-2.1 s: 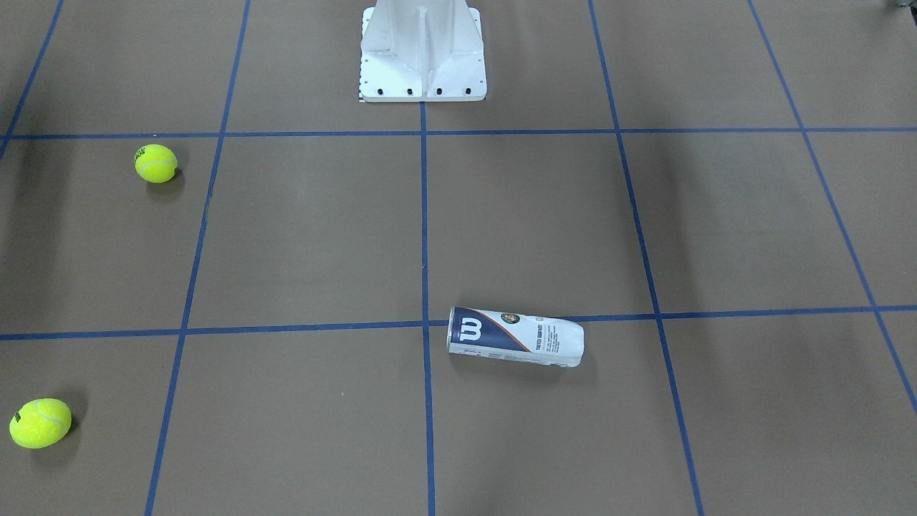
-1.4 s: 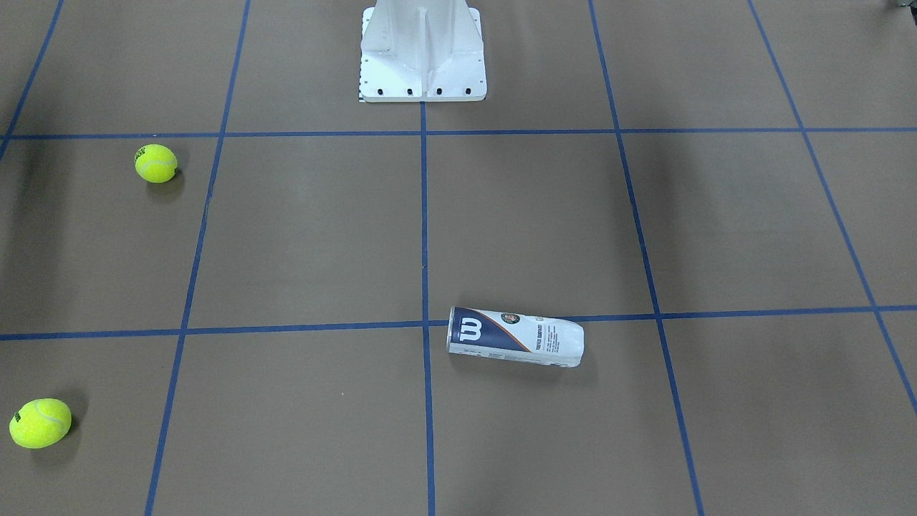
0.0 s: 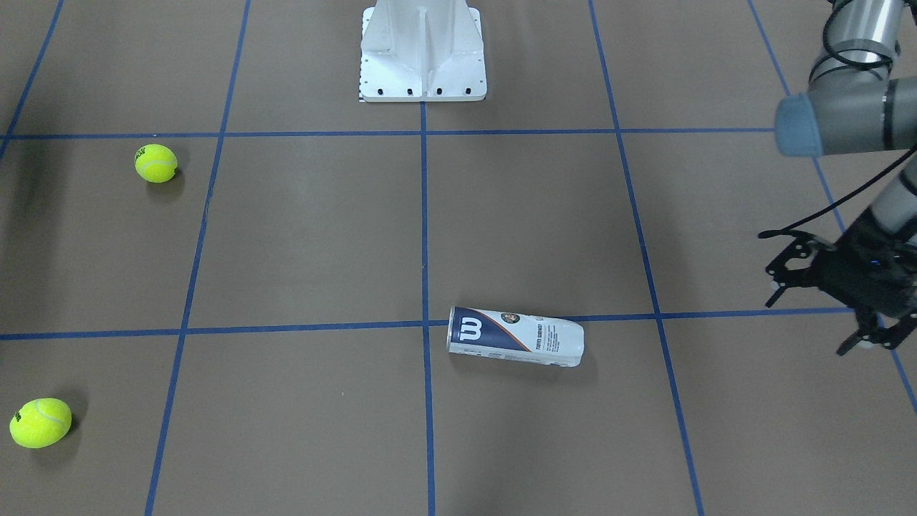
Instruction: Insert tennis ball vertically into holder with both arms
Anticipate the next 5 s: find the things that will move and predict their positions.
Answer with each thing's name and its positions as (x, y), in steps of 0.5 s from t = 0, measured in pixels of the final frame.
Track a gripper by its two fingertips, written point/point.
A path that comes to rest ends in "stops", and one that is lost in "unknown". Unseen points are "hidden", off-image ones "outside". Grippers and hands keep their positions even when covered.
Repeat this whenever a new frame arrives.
tennis ball can: (516, 337) (516, 337) (516, 337) (516, 337) (516, 337) (516, 335) (513, 328) (501, 322) (489, 315) (474, 307) (449, 294)
robot's left gripper: (849, 345)/(781, 303) (640, 360)/(597, 311) (524, 341)/(510, 291) (474, 339)/(469, 291) (464, 334)/(461, 290) (458, 342)/(455, 298) (460, 349)/(458, 305) (459, 347)/(458, 305) (453, 343)/(452, 307) (414, 324)/(406, 287) (430, 298)/(407, 258)

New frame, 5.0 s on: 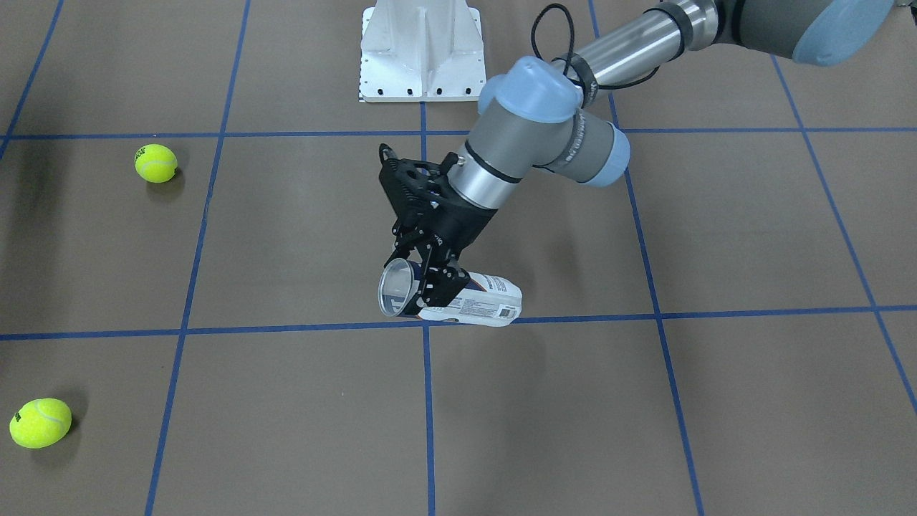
tennis ball can: (450, 295) (431, 276) (414, 258) (418, 257) (421, 256) stops
robot's left gripper: (427, 300)/(405, 260) (435, 277)/(404, 234) (422, 268)/(393, 226) (423, 267)/(396, 226) (431, 270)/(399, 224) (435, 269)/(402, 222) (441, 271)/(408, 225) (443, 272)/(409, 227) stops
robot's right gripper: outside outside outside outside outside outside outside (104, 183)/(48, 184) (166, 175)/(116, 174) (181, 167)/(131, 166) (182, 165)/(146, 164)

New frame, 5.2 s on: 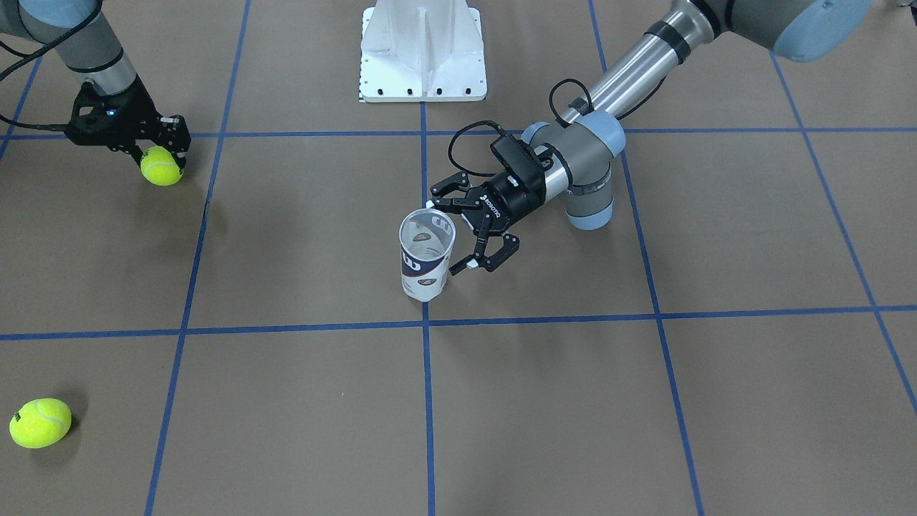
yellow tennis ball: (162, 165) (201, 181) (253, 189) (324, 183) (377, 195) (415, 201) (416, 193) (410, 196) (415, 228) stops
robot's left gripper: (449, 271)/(416, 227) (447, 270)/(415, 225) (435, 264)/(405, 219) (432, 262)/(402, 218) (429, 260)/(400, 217) (433, 264)/(403, 220) (438, 269)/(407, 225) stops
robot's right gripper: (186, 168)/(151, 167) (221, 192)/(185, 190) (281, 185)/(238, 181) (362, 190)/(312, 184) (440, 212)/(387, 201) (450, 207)/(398, 197) (443, 200)/(393, 191) (439, 201)/(388, 192) (452, 198)/(382, 186) (430, 204)/(359, 195) (250, 290)/(172, 294)

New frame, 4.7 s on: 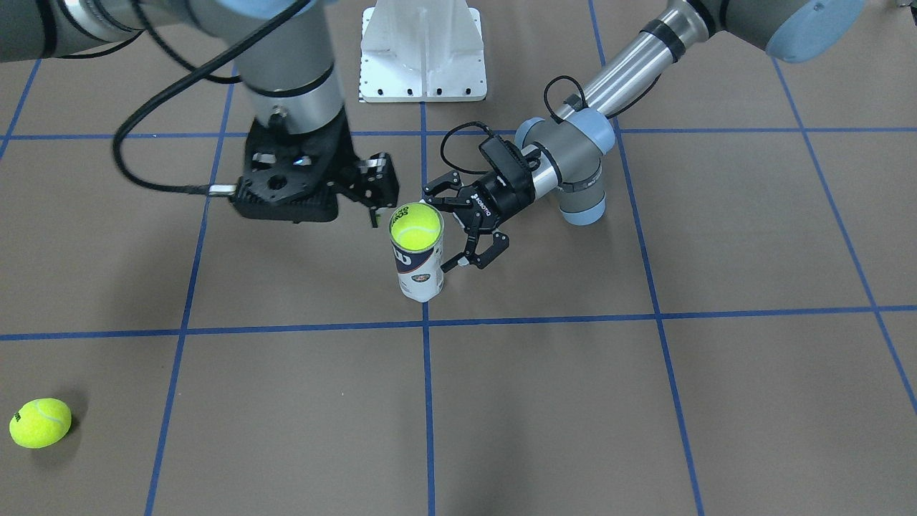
yellow tennis ball: (40, 423) (40, 423) (39, 423) (37, 423) (84, 396) (132, 369) (180, 342) (277, 279) (378, 214) (410, 197) (413, 200)
robot's right gripper: (373, 228)/(301, 223) (182, 343)/(101, 353) (64, 417)/outside (57, 421)/outside (71, 411)/(3, 431) (85, 412)/(33, 424) (198, 350)/(148, 354) (374, 245)/(323, 242) (434, 205)/(384, 200) (440, 210)/(393, 205) (441, 210)/(394, 206)

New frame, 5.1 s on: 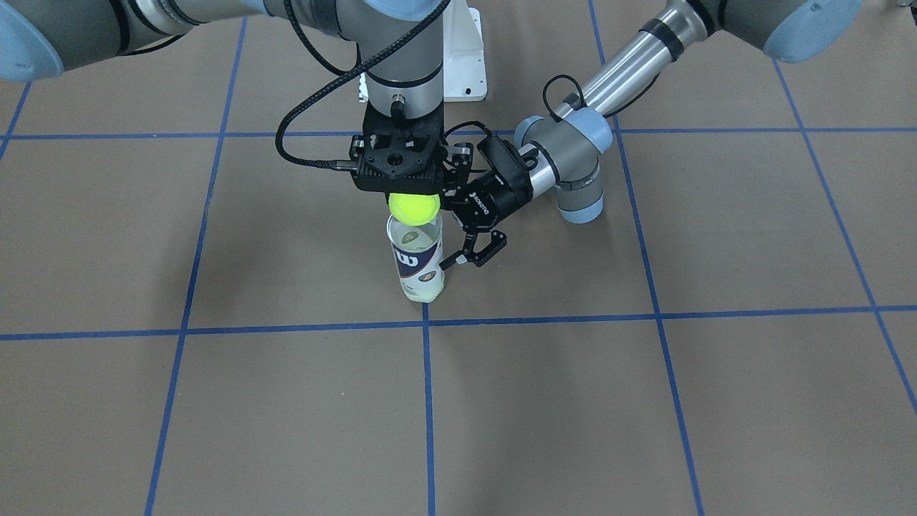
yellow tennis ball: (414, 201) (415, 212) (417, 224) (418, 239) (418, 248) stops
robot's left gripper: (438, 267)/(408, 223) (439, 267)/(408, 223) (439, 267)/(408, 223) (439, 267)/(408, 223) (439, 267)/(408, 223) (439, 266)/(408, 222) (463, 266)/(428, 221) (527, 259)/(489, 216) (661, 271)/(611, 233) (818, 292)/(755, 263) outside/(880, 255)
robot's right gripper: (441, 210)/(395, 206) (453, 208)/(388, 205) (448, 210)/(391, 210) (435, 225)/(399, 227) (422, 227)/(415, 227) (388, 234)/(367, 234) (276, 275)/(196, 283) (57, 299)/outside outside outside outside

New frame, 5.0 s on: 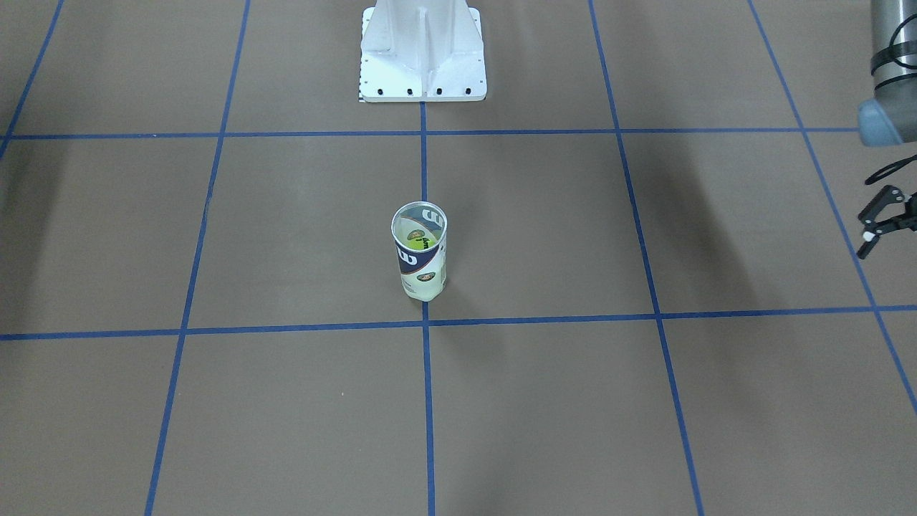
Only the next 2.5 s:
robot's left gripper: outside/(874, 256) outside outside outside outside outside

